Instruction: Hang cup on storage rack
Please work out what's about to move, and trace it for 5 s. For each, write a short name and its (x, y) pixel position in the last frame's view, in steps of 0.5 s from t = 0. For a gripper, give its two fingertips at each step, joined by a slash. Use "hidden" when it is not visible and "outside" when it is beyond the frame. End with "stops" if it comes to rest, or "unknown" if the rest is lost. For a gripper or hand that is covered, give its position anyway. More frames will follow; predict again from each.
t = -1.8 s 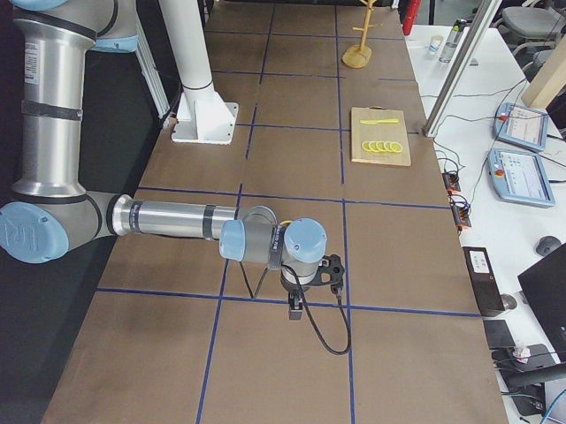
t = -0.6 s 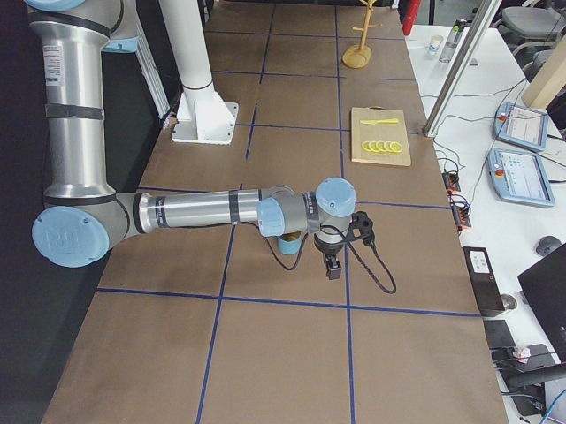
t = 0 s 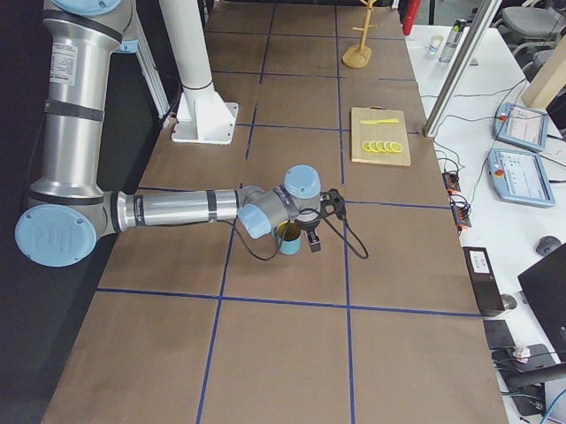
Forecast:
blue cup with yellow interior: (288, 238) (288, 238) (288, 238) (288, 238) (300, 201) (312, 161) (316, 125) (309, 112) (303, 116) stops
robot's right gripper: (307, 222)/(316, 247) (295, 227)/(303, 250) (288, 234)/(296, 256) (291, 247)/(292, 250) (298, 235)/(298, 236) (318, 178)/(318, 179) (313, 128)/(313, 129) (305, 113)/(304, 114) (298, 118)/(298, 119) (301, 112)/(297, 120) (318, 106)/(313, 122)

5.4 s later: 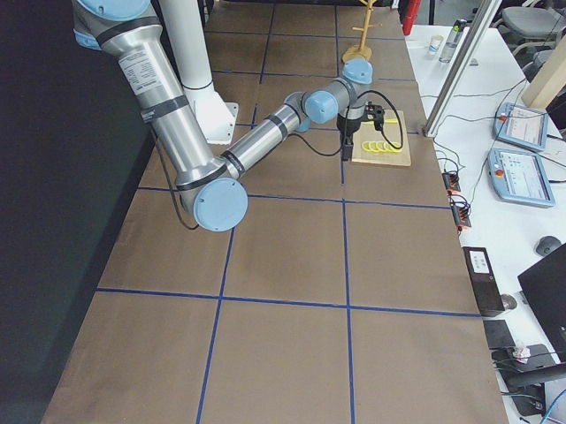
robot's left gripper: outside/(313, 0) outside outside outside (329, 18)/(320, 21) (325, 56)/(314, 60) (308, 85)/(294, 90) (294, 100)/(278, 105) (301, 99)/(285, 105) (306, 106)/(290, 113) (305, 113)/(291, 119)
robot's right gripper: (342, 140)/(343, 159) (343, 203)/(353, 227) (306, 267)/(314, 297) (309, 267)/(316, 298) (312, 266)/(319, 296) (311, 267)/(317, 297) (311, 266)/(318, 296) stops

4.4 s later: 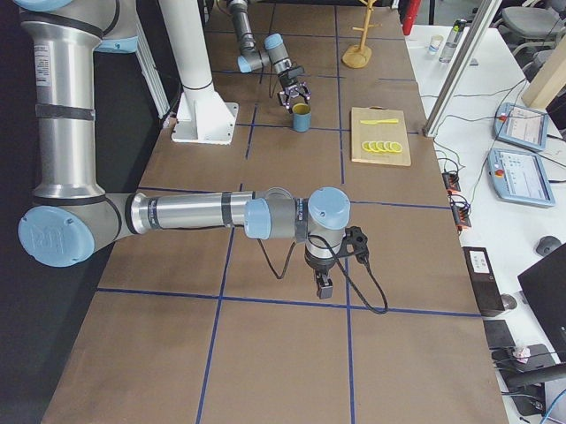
blue cup with yellow interior: (302, 117) (302, 118) (303, 118) (307, 116) (322, 104) (339, 84) (356, 58) (368, 38) (370, 27) (373, 17) (375, 9)
robot's left gripper: (306, 104)/(290, 111) (306, 112)/(291, 119) (302, 116)/(293, 120) (299, 115)/(296, 117) (309, 107)/(307, 108) (327, 93)/(326, 93) (345, 66)/(347, 65) (359, 38)/(362, 35) (369, 18)/(372, 14) (369, 9)/(372, 5) (367, 6)/(370, 2)

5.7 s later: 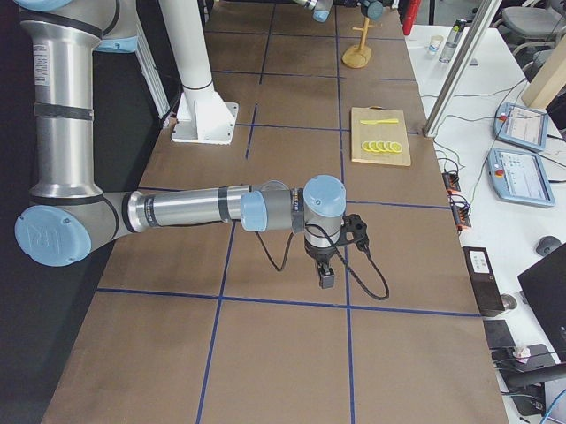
robot's left gripper: (365, 6)/(368, 2) (362, 7)/(365, 3) (361, 8)/(364, 5) (359, 11)/(363, 7) (355, 15)/(366, 1) (348, 11)/outside (332, 5)/outside outside outside outside outside

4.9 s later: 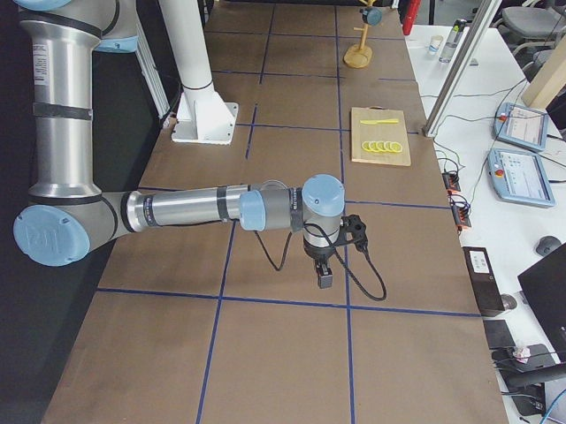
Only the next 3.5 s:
robot's right gripper: (314, 253)/(322, 283) (314, 254)/(322, 283) (313, 254)/(320, 284) (310, 258)/(316, 288) (308, 259)/(314, 289) stops

